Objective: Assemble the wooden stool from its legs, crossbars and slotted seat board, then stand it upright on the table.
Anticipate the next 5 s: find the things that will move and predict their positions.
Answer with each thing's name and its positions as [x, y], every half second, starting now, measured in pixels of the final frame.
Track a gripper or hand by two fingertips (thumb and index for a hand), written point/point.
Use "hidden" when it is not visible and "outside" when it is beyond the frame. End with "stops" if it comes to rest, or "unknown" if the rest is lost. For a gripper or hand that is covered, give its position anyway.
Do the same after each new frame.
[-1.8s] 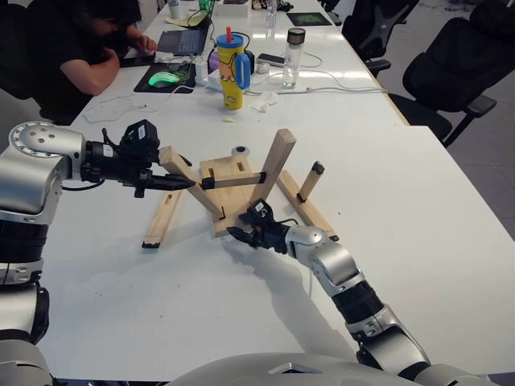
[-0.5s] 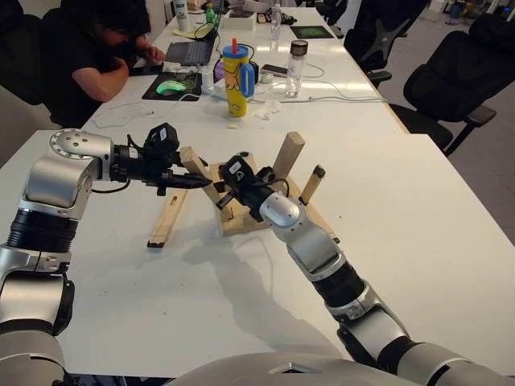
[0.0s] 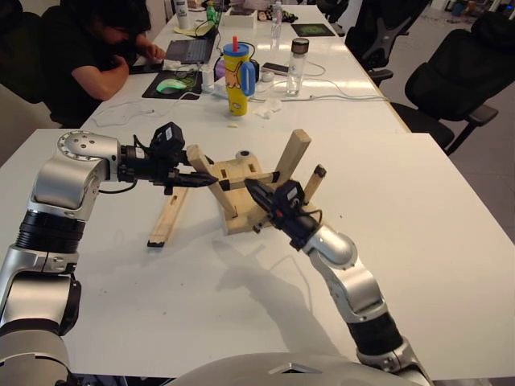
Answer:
slotted wooden seat board: [242, 195] [241, 195] [237, 193] [235, 194] [236, 192] [237, 192] [239, 193] [235, 193] [229, 188] stops
wooden leg: [212, 182] [209, 182] [205, 180] [204, 181] [204, 179] [205, 180] [208, 182] [206, 182] [179, 174] stops
wooden leg with crossbar: [276, 171] [274, 170] [272, 167] [269, 168] [271, 168] [272, 169] [275, 170] [270, 169] [251, 172] stops
left gripper: [218, 179]/[214, 162] [216, 179]/[212, 162] [175, 156]/[169, 142] [232, 118]/[228, 112] [194, 75]/[188, 72] [164, 29]/[156, 27] [205, 98]/[200, 97] [134, 116]/[129, 116] [178, 180]/[173, 179] [163, 162]/[158, 161] [158, 159]/[154, 158]
right gripper: [245, 182]/[248, 179] [251, 216]/[254, 212] [245, 213]/[249, 210] [242, 212]/[245, 209] [239, 210]/[243, 207] [240, 210]/[243, 207] [243, 211]/[246, 208] [239, 212]/[242, 209] [212, 202]/[215, 199] [262, 171]/[266, 169] [292, 132]/[296, 130]
hand on the left: [117, 58]/[112, 55] [114, 57]/[109, 54] [105, 50]/[100, 47] [104, 53]/[99, 49] outside outside [109, 52]/[105, 49] [104, 53]/[99, 50] [105, 47]/[101, 44] stops
hand on the right: [154, 58]/[162, 60] [151, 57]/[159, 59] [144, 50]/[151, 51] [143, 52]/[150, 53] [143, 48]/[150, 50] [145, 48]/[152, 50] [148, 52]/[155, 54] [142, 52]/[150, 54] [145, 47]/[152, 49] stops

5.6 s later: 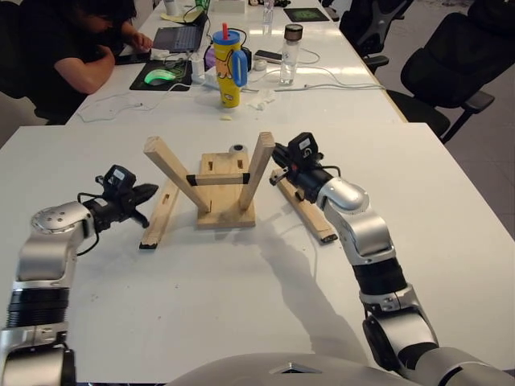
slotted wooden seat board: [226, 189] [220, 209] [214, 228] [224, 229] [237, 224] [248, 212] stops
wooden leg: [177, 175] [163, 175] [149, 176] [178, 163] [220, 146] [268, 137] [279, 136] [278, 136] [276, 135] [272, 136] [270, 137]
wooden leg with crossbar: [248, 173] [207, 198] [167, 223] [169, 206] [183, 180] [215, 148] [223, 142] [223, 142] [220, 142] [216, 144] [215, 145]
wooden leg with crossbar: [307, 199] [307, 199] [307, 199] [307, 199] [307, 199] [307, 199] [307, 199] [307, 199] [305, 199] [310, 181] [320, 130]
left gripper: [159, 187]/[155, 185] [156, 216]/[153, 213] [153, 244]/[150, 241] [169, 238]/[167, 235] [191, 223]/[189, 219] [216, 189]/[214, 187] [194, 180]/[191, 178] [200, 186]/[188, 177] [223, 195]/[202, 178] [230, 193]/[211, 174] [233, 174]/[216, 157]
right gripper: [268, 146]/[272, 142] [261, 182]/[265, 178] [255, 218]/[257, 214] [251, 232]/[253, 228] [248, 240]/[250, 236] [234, 231]/[235, 227] [264, 213]/[268, 208] [295, 212]/[305, 203] [305, 220]/[321, 208] [308, 205]/[324, 196] [312, 166]/[329, 161]
hand on the left: [102, 48]/[97, 45] [102, 48]/[97, 45] [102, 48]/[97, 45] [103, 47]/[99, 44] [105, 46]/[101, 42] [107, 39]/[104, 33] stops

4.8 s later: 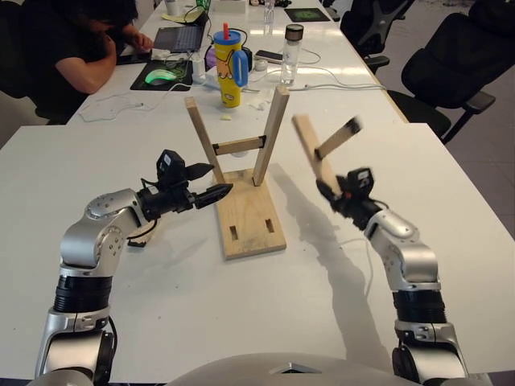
slotted wooden seat board: [249, 212] [249, 212] [249, 212] [249, 212] [249, 212] [249, 210] [248, 209] [247, 206] [246, 205] [241, 205] [237, 205]
wooden leg with crossbar: [323, 154] [314, 93] [272, 145] [266, 165] [259, 174] [233, 181] [207, 187] [203, 187] [212, 190] [210, 195] [205, 196]
left gripper: [233, 185]/[215, 166] [233, 158]/[217, 143] [237, 136]/[229, 126] [235, 143]/[233, 134] [227, 165]/[220, 157] [206, 175]/[201, 168] [186, 185]/[181, 178] [188, 186]/[182, 173] [201, 191]/[190, 170] [174, 210]/[158, 186] [151, 204]/[121, 186]
right gripper: [316, 180]/[334, 175] [306, 145]/[321, 138] [282, 196]/[292, 181] [279, 212]/[289, 194] [279, 219]/[286, 201] [276, 230]/[282, 209] [273, 240]/[278, 216] [270, 245]/[275, 220] [267, 245]/[272, 220] [259, 247]/[266, 222] [253, 248]/[261, 224]
hand on the left: [107, 38]/[103, 33] [107, 38]/[103, 33] [104, 47]/[99, 44] [103, 47]/[98, 44] [103, 48]/[98, 44] [104, 48]/[99, 45] [105, 48]/[100, 45] [103, 49]/[99, 46] [104, 54]/[99, 51] [118, 54]/[119, 52] [144, 61]/[148, 65]

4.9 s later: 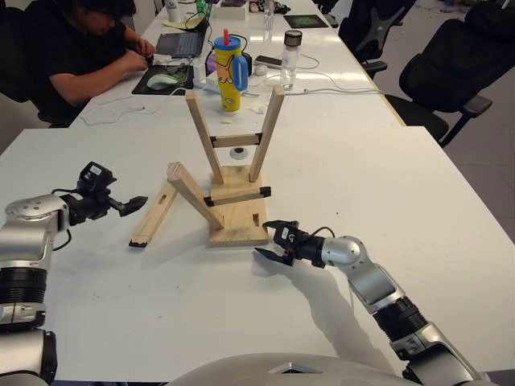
wooden leg with crossbar: [207, 196] [198, 195] stops
wooden leg: [159, 207] [158, 208] [143, 130] [129, 52] [209, 109] [290, 166] [317, 197] [310, 210] [298, 200] [287, 191] [276, 186]
left gripper: [148, 199]/[116, 179] [163, 224]/[140, 215] [151, 160]/[134, 153] [138, 96]/[127, 92] [199, 153]/[188, 141] [260, 209]/[249, 191] [277, 236]/[268, 214] [266, 242]/[259, 219] [258, 249]/[250, 226] [249, 257]/[242, 233] [247, 258]/[239, 234]
right gripper: [254, 248]/[262, 224] [247, 249]/[257, 225] [269, 226]/[282, 207] [291, 203]/[307, 189] [320, 185]/[322, 171] [349, 167]/[337, 153] [350, 169]/[338, 156] [333, 185]/[331, 174] [315, 182]/[313, 168] [296, 180]/[295, 162] [279, 178]/[278, 159]

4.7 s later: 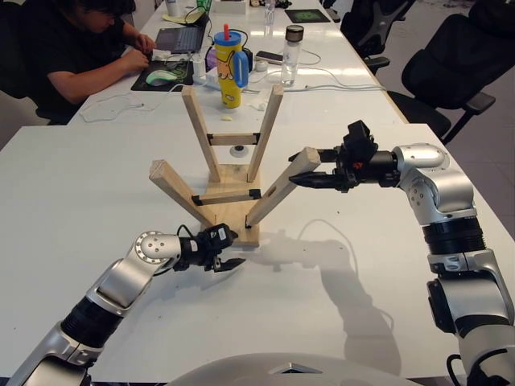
slotted wooden seat board: [231, 203] [231, 203] [230, 201] [227, 200] [225, 199] [224, 201] [223, 200] [228, 194] [230, 190] stops
wooden leg: [265, 133] [260, 132] [258, 131] [256, 130] [257, 130] [257, 133] [256, 134] [263, 128] [263, 122] stops
wooden leg with crossbar: [209, 135] [205, 135] [203, 134] [201, 133] [202, 132] [204, 134] [204, 134] [211, 127] stops
wooden leg with crossbar: [195, 195] [195, 193] [194, 192] [188, 191] [185, 189] [186, 189] [184, 188] [189, 180] [192, 176] stops
wooden leg: [282, 187] [272, 185] [266, 185] [260, 185] [258, 185] [257, 186] [254, 186] [259, 179] [262, 174] stops
left gripper: [245, 260]/[238, 236] [247, 256]/[239, 232] [248, 253]/[240, 229] [256, 234]/[239, 207] [239, 177]/[225, 154] [232, 78]/[204, 45] [239, 137]/[221, 110] [223, 168]/[203, 152] [229, 202]/[220, 197] [228, 213]/[224, 211] [229, 213]/[224, 211]
right gripper: [289, 179]/[288, 159] [272, 178]/[271, 159] [264, 180]/[263, 160] [257, 181]/[258, 161] [254, 180]/[255, 161] [252, 181]/[254, 162] [249, 180]/[252, 162] [255, 185]/[261, 164] [272, 200]/[281, 182] [303, 41]/[311, 37] [298, 0]/[306, 0]
hand on the left: [145, 57]/[149, 62] [145, 59]/[149, 64] [145, 60]/[149, 65] [143, 60]/[147, 65] [142, 61]/[146, 66] [143, 67]/[147, 72] [143, 68]/[147, 73] [147, 63]/[151, 67] [145, 58]/[149, 63] stops
hand on the right: [146, 48]/[154, 49] [146, 50]/[153, 52] [147, 51]/[156, 50] [145, 51]/[153, 52] [143, 51]/[151, 53] [145, 59]/[155, 59] [146, 60]/[155, 60] [150, 54]/[159, 54] stops

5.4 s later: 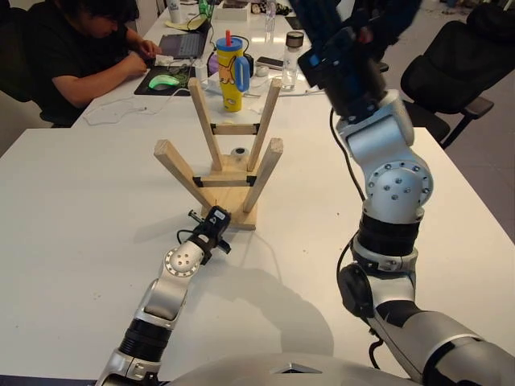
slotted wooden seat board: [232, 191] [235, 190] [232, 189] [229, 191] [227, 193] [242, 203] [253, 210] [257, 209] [264, 208] [271, 207] [259, 186]
wooden leg: [264, 125] [268, 123] [266, 121] [265, 123] [265, 125] [231, 139] [209, 147] [212, 148] [216, 148] [220, 149] [208, 156]
wooden leg with crossbar: [213, 125] [216, 123] [214, 122] [214, 123] [214, 123] [208, 164] [204, 191] [207, 181] [214, 165] [220, 150] [205, 176]
wooden leg with crossbar: [196, 176] [199, 175] [196, 175] [191, 175] [185, 175] [258, 184] [308, 191] [310, 179] [314, 159] [318, 139] [246, 157]
wooden leg: [264, 175] [267, 175] [266, 174] [259, 177] [253, 180] [277, 160] [295, 146] [294, 146] [294, 145] [294, 144] [236, 129]
left gripper: [230, 212]/[225, 210] [233, 212]/[229, 210] [150, 187]/[146, 187] [150, 203]/[146, 203] [174, 223]/[170, 222] [199, 219]/[195, 217] [188, 226]/[184, 223] [188, 233]/[184, 230] [201, 226]/[197, 223] [213, 220]/[209, 216] [240, 212]/[236, 208]
right gripper: [286, 0]/[295, 0] [310, 66]/[315, 65] [323, 131]/[327, 131] [301, 152]/[305, 151] [266, 161]/[270, 159] [226, 173]/[230, 170] [272, 214]/[276, 212] [315, 228]/[319, 225] [321, 215]/[324, 211] [327, 203]/[329, 198] [292, 174]/[296, 170]

